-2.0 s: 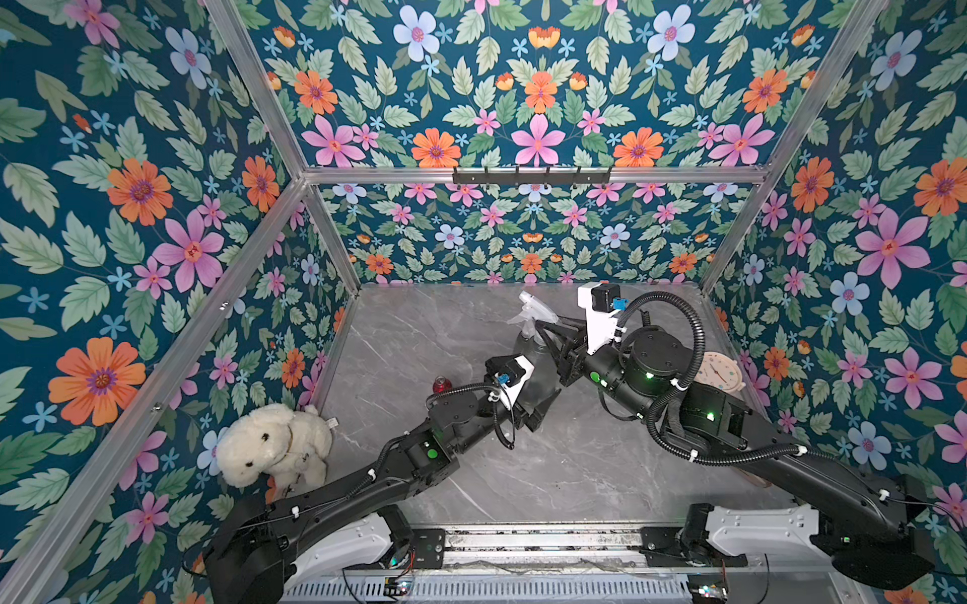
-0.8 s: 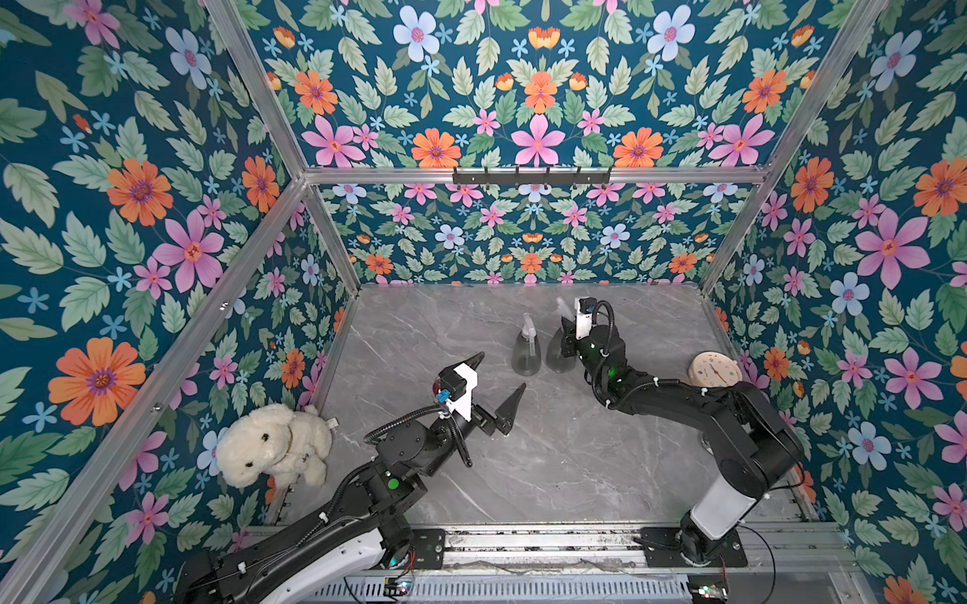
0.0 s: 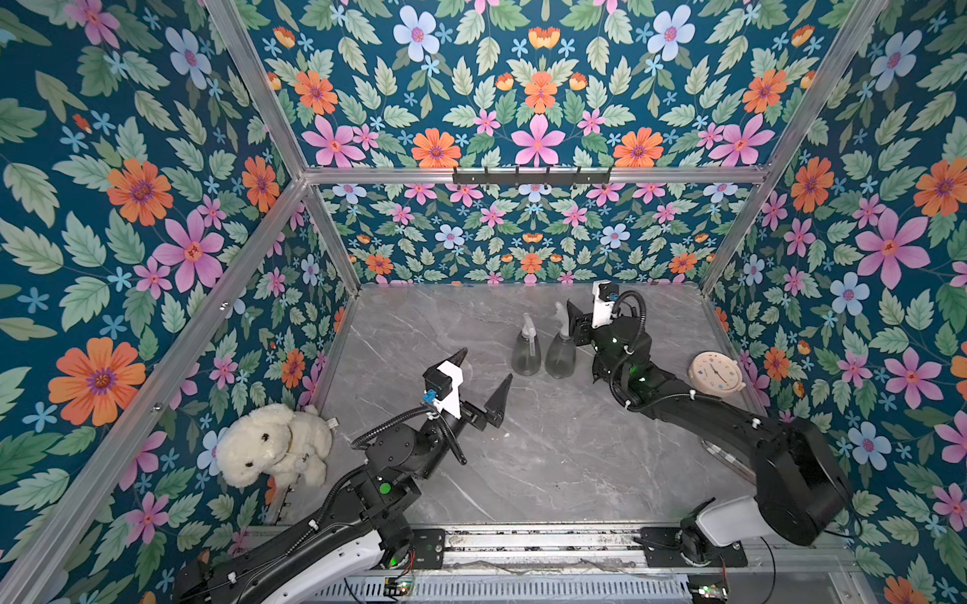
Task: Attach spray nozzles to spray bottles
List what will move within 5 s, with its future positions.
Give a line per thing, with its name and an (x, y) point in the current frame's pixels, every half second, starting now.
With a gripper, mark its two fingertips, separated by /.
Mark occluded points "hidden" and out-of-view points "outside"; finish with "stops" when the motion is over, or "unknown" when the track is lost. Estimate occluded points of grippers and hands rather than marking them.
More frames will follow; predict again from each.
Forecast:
red metal bottle: hidden (443, 393) (443, 393) (448, 392) (461, 390) (517, 395) (562, 401) (542, 393) (534, 394) (529, 392) (523, 392)
left gripper: (467, 349)/(512, 374) (406, 339)/(456, 348) (389, 344)/(438, 352) (394, 345)/(445, 353) (402, 344)/(453, 353) (465, 359)/(503, 385) (533, 380)/(555, 426) (542, 389)/(561, 433) (541, 394)/(557, 423) (538, 392)/(553, 419) (532, 390)/(547, 417)
right gripper: (567, 302)/(591, 307) (476, 359)/(497, 344) (439, 388)/(448, 374) (442, 388)/(450, 377) (456, 382)/(463, 372) (512, 385)/(523, 370) (554, 391)/(568, 372) (534, 384)/(548, 366) (532, 387)/(547, 360) (556, 371)/(570, 342) (596, 348)/(608, 339)

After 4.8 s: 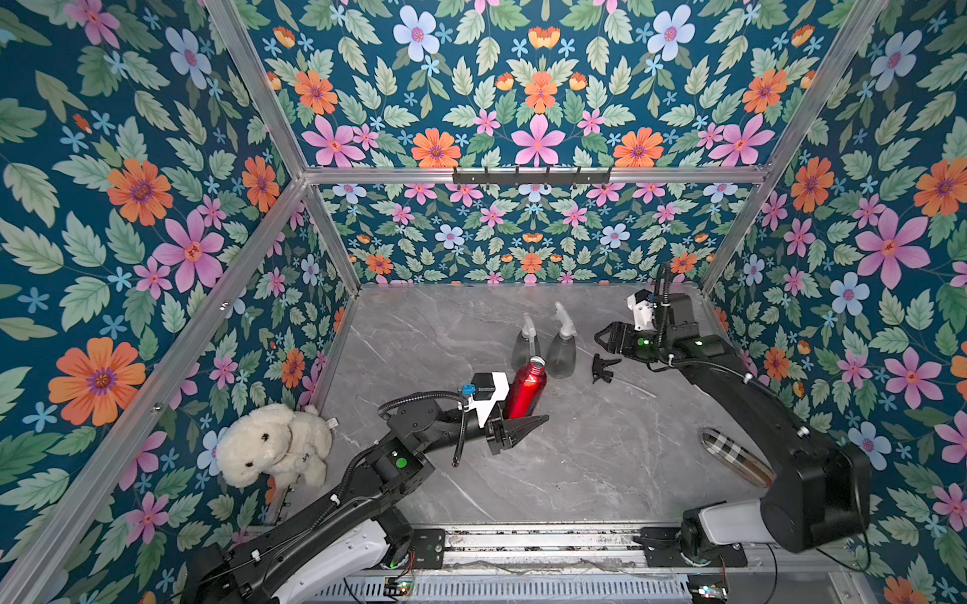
black spray nozzle with tube: (607, 368) (607, 368) (607, 368) (606, 368) (604, 366) (603, 364) (600, 359) (607, 358) (610, 316) (577, 294) (562, 293)
right gripper: (594, 337)/(609, 329) (600, 366)/(608, 353) (601, 375)/(608, 361) (596, 372)/(609, 362) (592, 371)/(607, 364) (592, 370)/(606, 365) (591, 365)/(604, 362) (598, 364)/(610, 361) (597, 313)/(606, 307) (560, 312)/(572, 300) (544, 319)/(556, 305)

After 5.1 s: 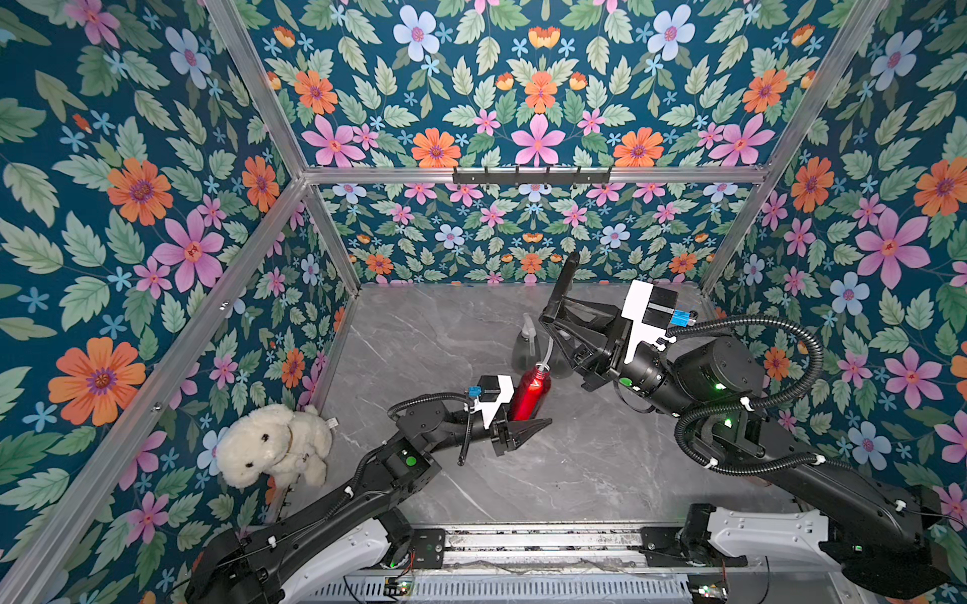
red metal bottle: (529, 396) (524, 394) (520, 393) (517, 391) (517, 393) (510, 391) (504, 389) (497, 387) stops
black spray nozzle with tube: (559, 293) (544, 328) (544, 335) (541, 332) (533, 332) (525, 331) (517, 330) (509, 329) (509, 330) stops
left gripper: (536, 394)/(553, 420) (533, 393)/(550, 417) (529, 388)/(547, 412) (526, 387)/(544, 411) (527, 390)/(545, 414) (520, 386)/(541, 408) (512, 382)/(536, 402) (505, 377)/(532, 396) (497, 379)/(523, 396) stops
right gripper: (541, 320)/(553, 307) (530, 352)/(541, 337) (530, 361)/(541, 346) (526, 356)/(536, 343) (521, 356)/(530, 343) (512, 355)/(522, 342) (502, 353)/(513, 342) (493, 352)/(505, 341) (489, 358)/(504, 345) (481, 368)/(504, 350) (490, 366)/(517, 342)

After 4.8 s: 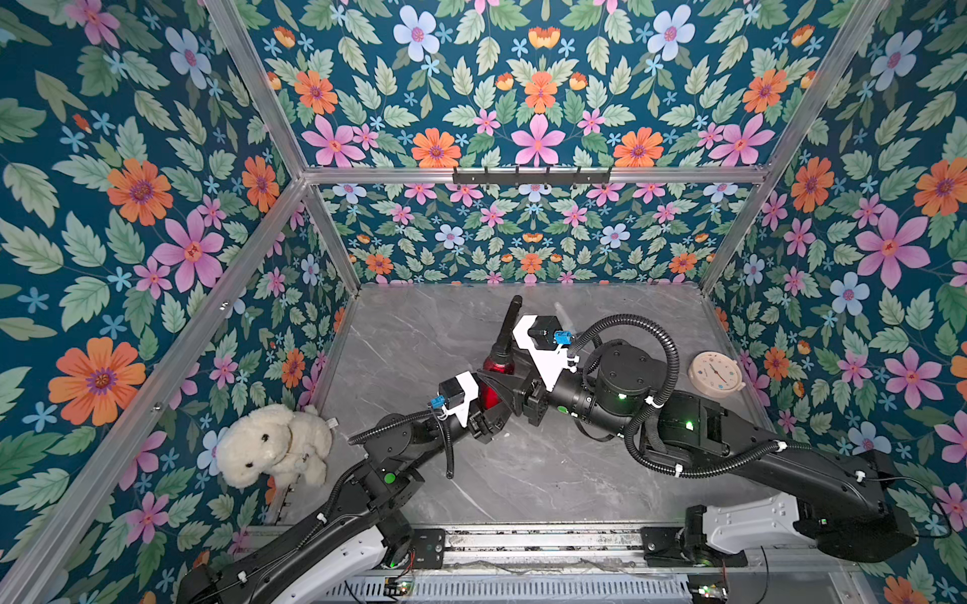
red metal bottle: (491, 390) (501, 394) (510, 398) (512, 398) (511, 396) (509, 395) (508, 390) (506, 387) (502, 381) stops
black spray nozzle with tube: (506, 334) (519, 342) (531, 350) (528, 353) (520, 355) (514, 355) (516, 351) (515, 347) stops
left gripper: (489, 381)/(515, 399) (503, 385)/(527, 406) (517, 390)/(539, 414) (520, 390)/(542, 415) (521, 389)/(543, 414) (521, 387)/(543, 411) (517, 382)/(540, 405) (512, 377)/(536, 400) (508, 371)/(535, 391) stops
right gripper: (476, 373)/(506, 352) (512, 356)/(534, 327) (547, 339)/(561, 302) (538, 344)/(548, 314) (517, 356)/(526, 334) (500, 363)/(508, 348) (502, 358)/(510, 345) (502, 355)/(509, 343) (499, 356)/(508, 341) (533, 382)/(550, 344) (536, 343)/(554, 311)

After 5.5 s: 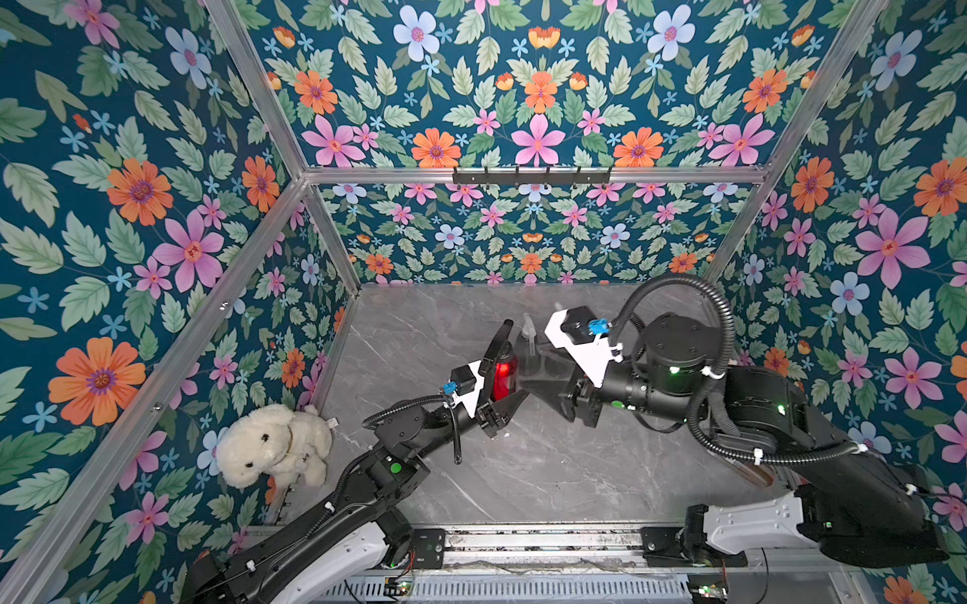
red metal bottle: (502, 379) (512, 397) (515, 399) (517, 397) (514, 395) (509, 394) (504, 393) (497, 392) (490, 390) stops
black spray nozzle with tube: (497, 347) (508, 367) (509, 367) (502, 362) (508, 356) (505, 353) (499, 350) (491, 347) (480, 344) (469, 342) (471, 336)
left gripper: (506, 368)/(532, 390) (523, 387)/(545, 411) (529, 390)/(550, 414) (530, 390)/(551, 414) (524, 386)/(545, 410) (518, 385)/(540, 407) (512, 384)/(535, 404) (503, 382)/(529, 401) (493, 380)/(521, 398) (485, 377)/(514, 393) (483, 374)/(512, 389)
right gripper: (518, 382)/(536, 349) (518, 384)/(532, 340) (508, 390)/(524, 350) (503, 373)/(515, 358) (507, 368)/(518, 355) (503, 365)/(514, 353) (498, 363)/(508, 351) (491, 361)/(502, 350) (482, 359)/(495, 349) (470, 357)/(486, 348) (472, 352)/(488, 344)

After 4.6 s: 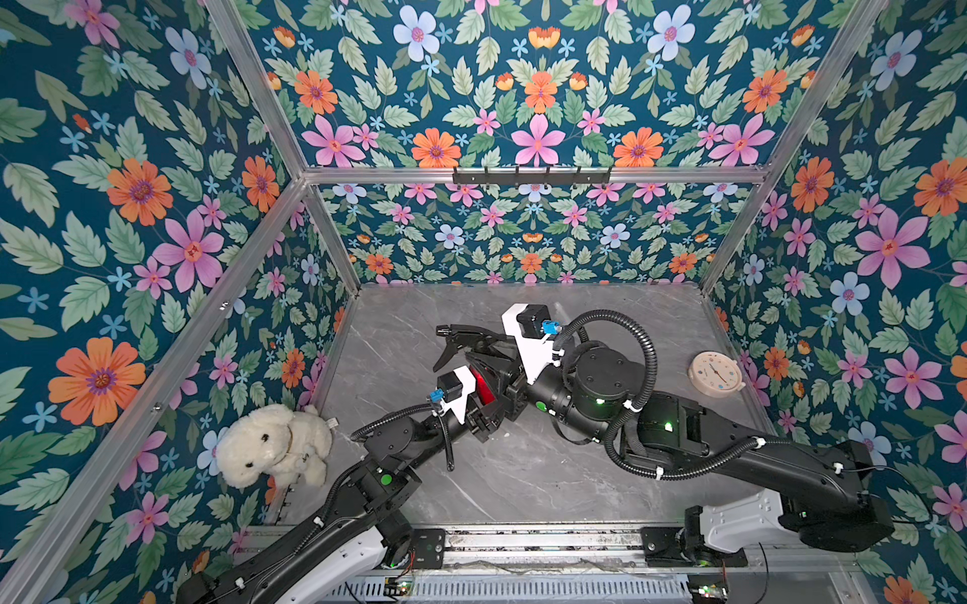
red metal bottle: (483, 388) (485, 385) (483, 379) (500, 379) (512, 387) (515, 387) (514, 390) (509, 384) (502, 382) (490, 378) (483, 376)
black spray nozzle with tube: (467, 341) (471, 335) (464, 343) (483, 346) (505, 344) (506, 344) (502, 344) (496, 338) (489, 333) (483, 326) (480, 320)
left gripper: (483, 376)/(512, 391) (483, 373)/(512, 388) (481, 370)/(508, 382) (506, 370)/(533, 390) (520, 376)/(544, 399) (524, 377)/(547, 400) (523, 379)/(545, 403) (517, 373)/(541, 394) (507, 370)/(533, 389) (490, 365)/(519, 381) (480, 363)/(509, 375)
right gripper: (467, 356)/(483, 347) (473, 350)/(489, 343) (486, 368)/(518, 352) (539, 358)/(554, 316) (515, 370)/(524, 328) (509, 359)/(518, 335) (505, 359)/(514, 346) (499, 353)/(509, 341) (491, 350)/(503, 339) (481, 344)/(497, 336) (477, 345)/(497, 335)

